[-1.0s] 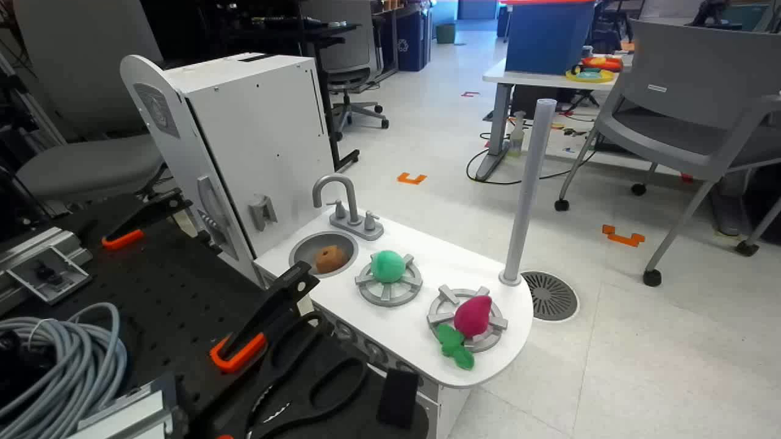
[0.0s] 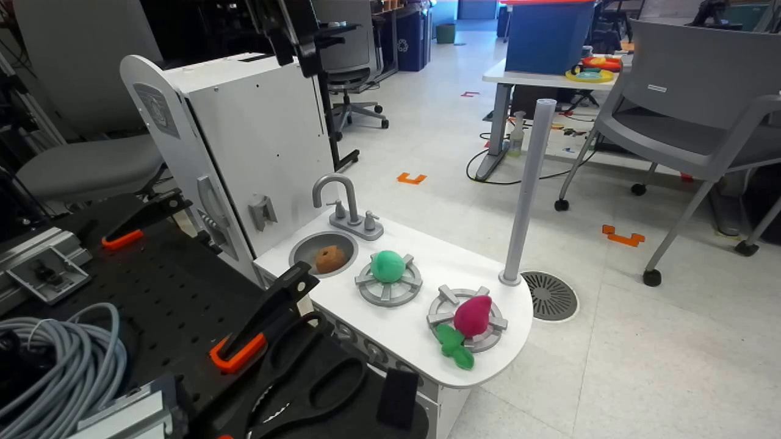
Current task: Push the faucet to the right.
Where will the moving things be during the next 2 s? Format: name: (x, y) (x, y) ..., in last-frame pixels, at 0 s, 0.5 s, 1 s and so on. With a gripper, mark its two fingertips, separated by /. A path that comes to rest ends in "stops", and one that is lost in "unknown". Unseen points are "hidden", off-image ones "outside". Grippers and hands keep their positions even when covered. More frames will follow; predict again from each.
black robot gripper: (284, 65)/(310, 77) (298, 106)/(320, 118) (312, 148)/(331, 160) (325, 187)/(340, 200) (330, 197)/(339, 212)

